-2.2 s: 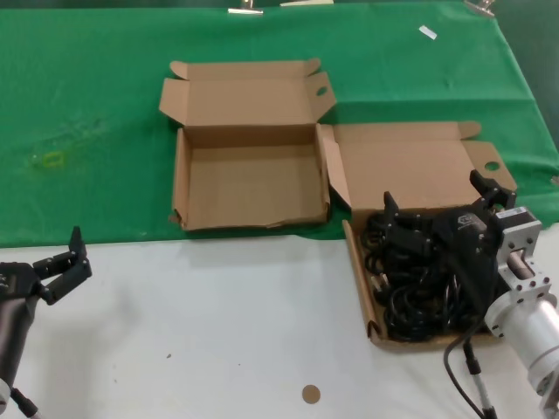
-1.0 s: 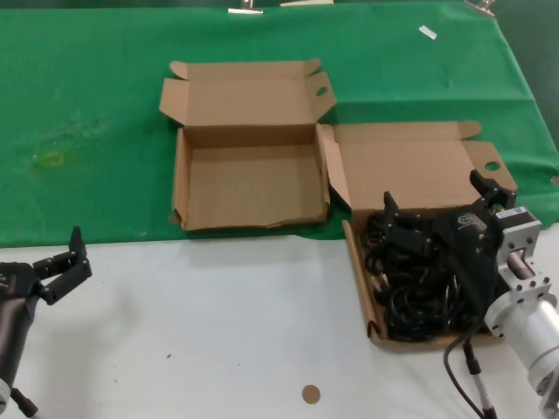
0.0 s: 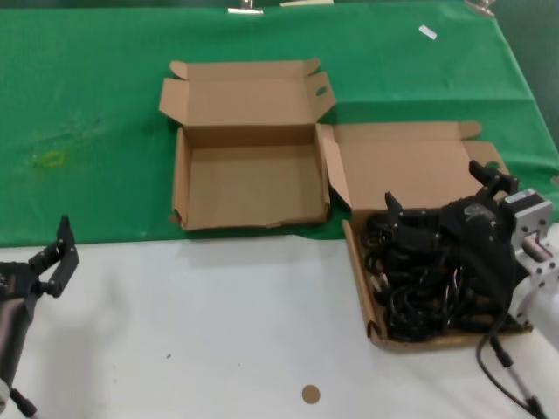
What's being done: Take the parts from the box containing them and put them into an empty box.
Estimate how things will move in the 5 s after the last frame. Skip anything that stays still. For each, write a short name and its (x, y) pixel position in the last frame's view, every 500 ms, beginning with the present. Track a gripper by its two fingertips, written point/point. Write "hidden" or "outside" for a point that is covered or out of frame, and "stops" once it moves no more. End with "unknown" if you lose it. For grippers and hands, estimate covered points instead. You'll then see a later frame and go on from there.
black bundled power cord: (438, 279) (438, 279) (438, 279) (438, 279) (439, 279) (440, 276) (442, 274) (413, 225) (342, 166) (264, 156) (255, 166)
robot's left gripper: outside/(68, 222) (16, 219)/(50, 217) (27, 217)/(40, 216) stops
robot's right gripper: (391, 198)/(470, 166) (401, 257)/(447, 182) (469, 300)/(471, 213) (480, 312)/(459, 229) (467, 299)/(451, 235) (460, 291)/(450, 251) (460, 276)/(456, 263) (433, 217)/(431, 207) (350, 161)/(349, 151) (267, 154)/(266, 145) (266, 161)/(265, 152)

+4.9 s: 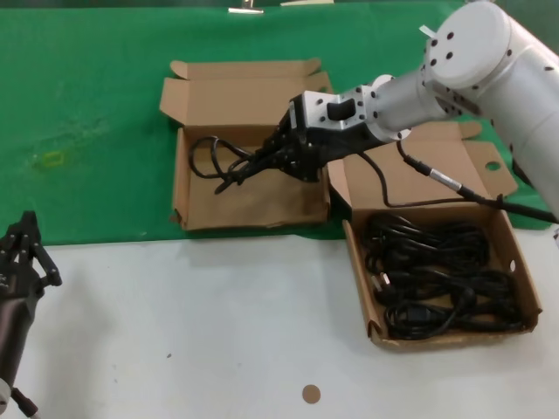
black bundled power cord: (253, 162) (260, 181) (248, 189) stops
robot's left gripper: (30, 217)/(37, 216) (30, 217)/(37, 216) (30, 217)/(37, 216) (24, 218)/(43, 217) (10, 221)/(55, 218) outside/(69, 222) outside/(78, 227) stops
robot's right gripper: (263, 162)/(262, 153) (271, 161)/(269, 145) (270, 159)/(268, 127) (251, 181)/(259, 117) (244, 190)/(275, 118) (265, 189)/(318, 127) (314, 189)/(383, 146) (381, 197)/(462, 173) (390, 198)/(473, 177) stops

